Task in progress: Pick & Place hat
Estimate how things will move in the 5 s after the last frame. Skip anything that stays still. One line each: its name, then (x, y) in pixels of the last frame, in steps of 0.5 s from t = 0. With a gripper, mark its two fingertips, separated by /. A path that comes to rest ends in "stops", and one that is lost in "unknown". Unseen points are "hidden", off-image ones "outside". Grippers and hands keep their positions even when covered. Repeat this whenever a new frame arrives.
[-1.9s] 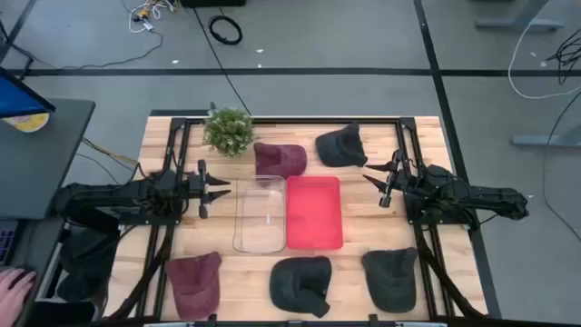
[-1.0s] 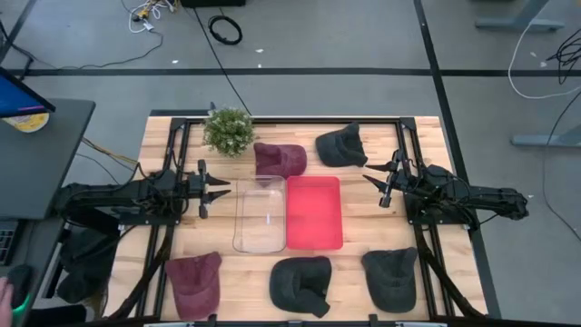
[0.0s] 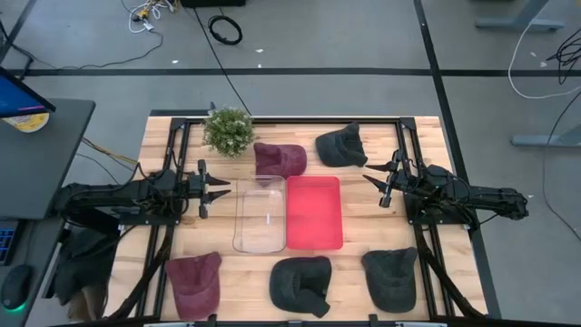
robot's right gripper: (362, 176)/(365, 167) (362, 175)/(365, 167) (362, 175)/(365, 167) (362, 175)/(365, 167) (362, 175)/(365, 167) (362, 175)/(365, 167) (382, 159)/(384, 151) (424, 146)/(421, 138) (451, 148)/(446, 138) (454, 132)/(448, 122) (447, 172)/(436, 161)

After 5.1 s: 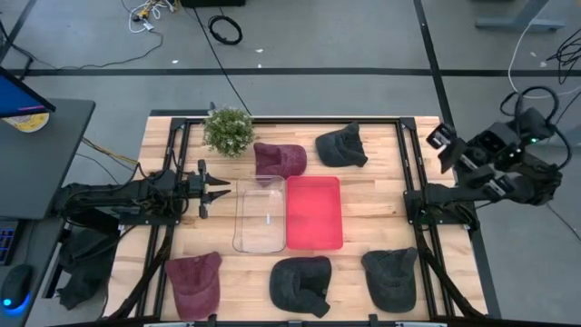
robot's right gripper: (447, 183)/(436, 172) (427, 189)/(414, 180) (390, 196)/(379, 189) (396, 250)/(385, 245) (415, 280)/(404, 274) (401, 271)/(398, 261) (406, 282)/(401, 272) (400, 294)/(395, 284) (396, 325)/(388, 316) (391, 284)/(389, 274) (396, 288)/(393, 278)

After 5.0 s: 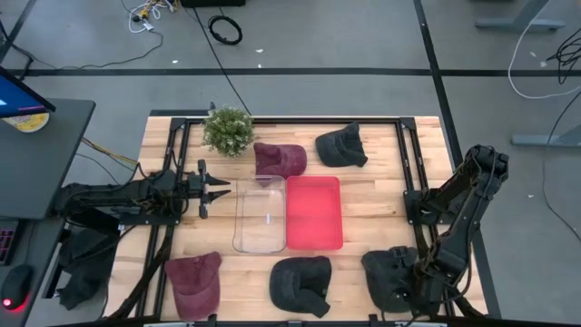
black cap: (390, 279) (390, 281) (390, 284) (390, 286) (365, 288) (337, 259) (320, 231) (316, 217) (312, 206) stops
robot's right gripper: (396, 288)/(393, 278) (392, 281)/(389, 271) (401, 281)/(400, 272) (394, 284)/(394, 284) (373, 285)/(373, 285) (350, 257)/(350, 257) (332, 228)/(332, 228) (326, 204)/(326, 204) stops

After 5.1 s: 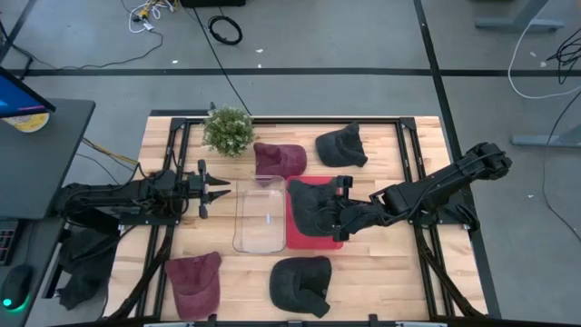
robot's right gripper: (322, 203)/(322, 202) (322, 208)/(323, 200) (326, 248)/(321, 238) (318, 273)/(311, 265) (311, 284)/(304, 277) (304, 287)/(297, 282) (303, 289)/(296, 284) (304, 286)/(296, 282) (301, 285)/(293, 283) (296, 282)/(290, 279) (295, 282)/(294, 282)

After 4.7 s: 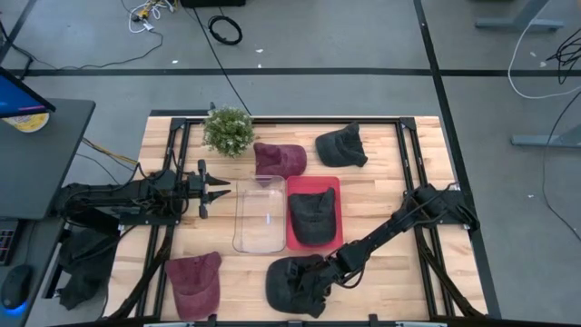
black cap: (295, 285) (290, 285) (299, 252) (308, 219) (312, 206) (314, 208) (315, 210) stops
robot's right gripper: (295, 282)/(291, 281) (294, 277)/(293, 277) (313, 220)/(314, 220) (318, 198)/(318, 197) (318, 198)/(318, 198) (318, 199)/(319, 199) (321, 205)/(322, 200) (321, 211)/(322, 201) (300, 231)/(300, 221) (306, 233)/(306, 225) (306, 234)/(305, 228)

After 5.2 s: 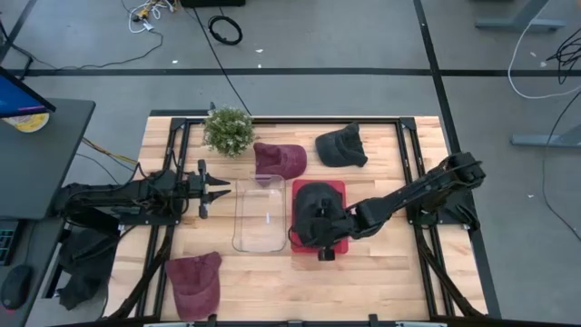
black cap: (341, 147) (341, 147) (341, 147) (341, 147) (341, 147) (342, 147) (339, 149) (330, 160) (324, 201) (321, 220) (319, 218)
robot's right gripper: (309, 233)/(309, 226) (327, 201)/(329, 194) (339, 168)/(349, 158) (341, 149)/(352, 139) (337, 150)/(348, 143) (339, 149)/(345, 144) (341, 151)/(341, 151) (338, 161)/(338, 161) (336, 206)/(336, 206) (333, 229)/(333, 229) (327, 226)/(327, 226)

